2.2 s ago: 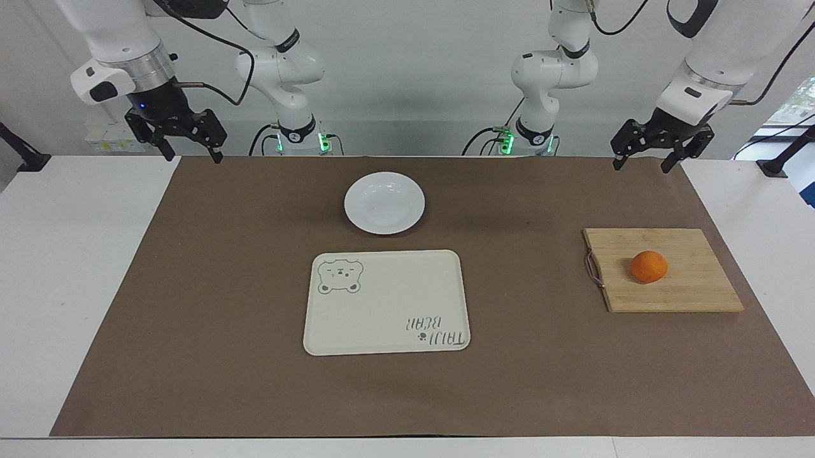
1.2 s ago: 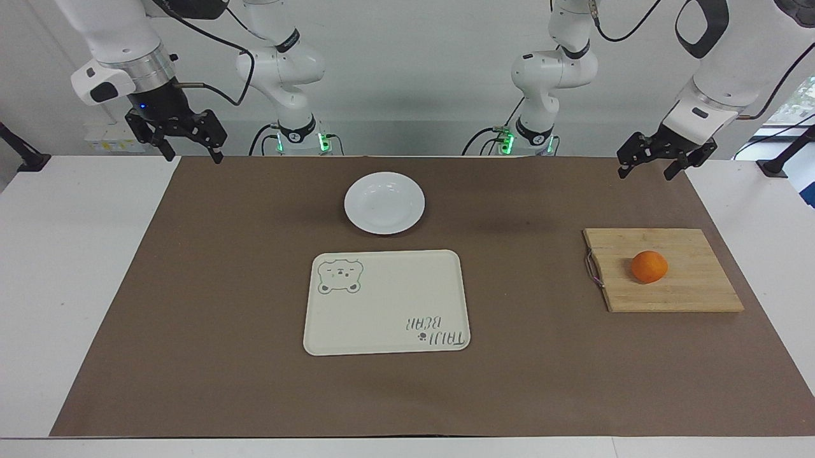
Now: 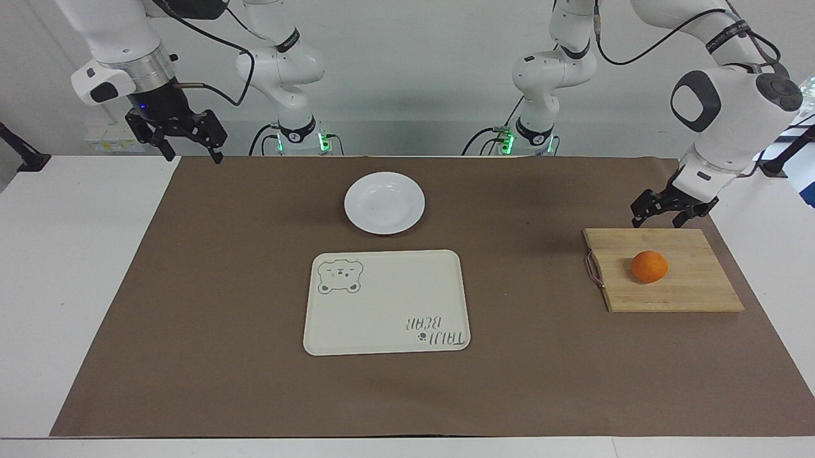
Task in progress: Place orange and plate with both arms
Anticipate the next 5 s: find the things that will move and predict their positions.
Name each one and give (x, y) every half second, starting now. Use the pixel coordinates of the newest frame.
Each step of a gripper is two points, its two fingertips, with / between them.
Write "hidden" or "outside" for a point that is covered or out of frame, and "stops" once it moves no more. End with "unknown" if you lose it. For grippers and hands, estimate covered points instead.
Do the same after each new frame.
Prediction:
orange: (648, 266) (648, 266) (648, 266) (648, 266) (652, 262) (655, 245) (647, 217) (636, 196) (570, 193) (517, 197) (466, 202)
robot's left gripper: (638, 224)/(676, 224) (639, 249)/(675, 249) (637, 266)/(671, 265) (631, 270)/(662, 269) (633, 271)/(659, 270) (639, 250)/(668, 249) (624, 216)/(654, 214) (617, 200)/(649, 198) (550, 198)/(582, 195) (499, 202)/(528, 200) (444, 209)/(471, 208)

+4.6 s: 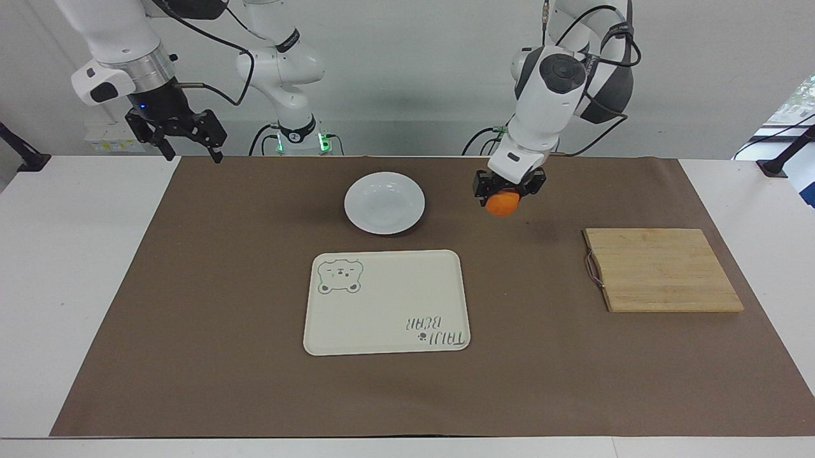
orange: (502, 200) (453, 203) (419, 199) (398, 195) (391, 200) (398, 206) (396, 205) stops
robot's left gripper: (484, 205)/(513, 203) (431, 210)/(458, 209) (399, 202)/(425, 203) (383, 195)/(408, 197) (373, 205)/(399, 205) (389, 213)/(421, 211) (432, 225)/(467, 223) (506, 237)/(542, 238) (548, 224)/(588, 226) (553, 218)/(594, 219) (576, 219)/(617, 219)
robot's right gripper: (173, 157)/(217, 159) (173, 157)/(217, 159) (173, 157)/(217, 159) (173, 157)/(217, 159) (173, 157)/(217, 159) (178, 158)/(221, 160) (222, 170)/(258, 165) (274, 199)/(299, 191) (305, 211)/(324, 198) (324, 211)/(338, 197) (340, 207)/(352, 194)

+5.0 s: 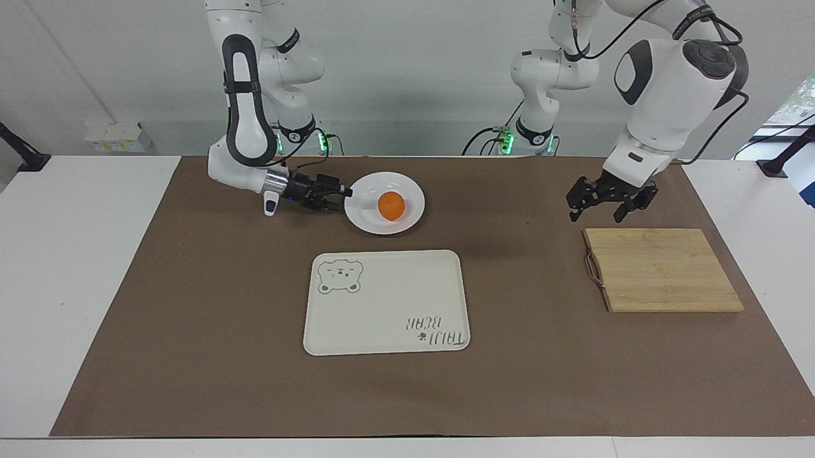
orange: (391, 205) (391, 205) (391, 205) (394, 205) (396, 204) (402, 204) (406, 209) (404, 237) (400, 266) (397, 294) (400, 298)
white plate: (385, 202) (385, 202) (385, 202) (387, 202) (390, 202) (393, 205) (393, 208) (392, 234) (388, 262) (386, 289) (388, 292)
robot's left gripper: (578, 219)/(618, 219) (633, 200)/(676, 200) (644, 184)/(688, 185) (643, 181)/(687, 180) (633, 170)/(675, 170) stops
robot's right gripper: (340, 207)/(352, 194) (345, 204)/(357, 192) (352, 204)/(363, 192) (359, 202)/(364, 198) (362, 201)/(363, 201) (364, 205)/(365, 205) (364, 208)/(365, 208) (362, 231)/(362, 230) (354, 256)/(355, 256) (353, 283)/(354, 283) (353, 285)/(354, 285)

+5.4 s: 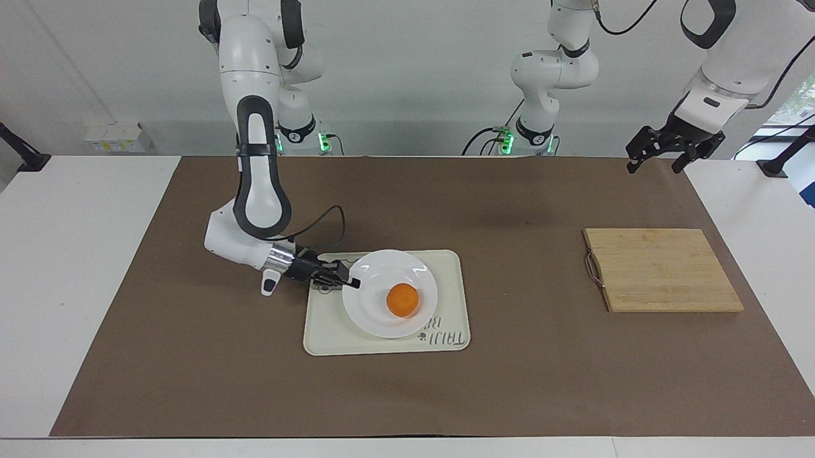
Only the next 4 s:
robot's right gripper: (357, 286)/(358, 285) (347, 287)/(361, 279) (313, 280)/(337, 269) (259, 247)/(293, 240) (208, 207)/(248, 207) (176, 184)/(215, 185) (162, 152)/(207, 153) (177, 157)/(222, 158) (174, 157)/(220, 158)

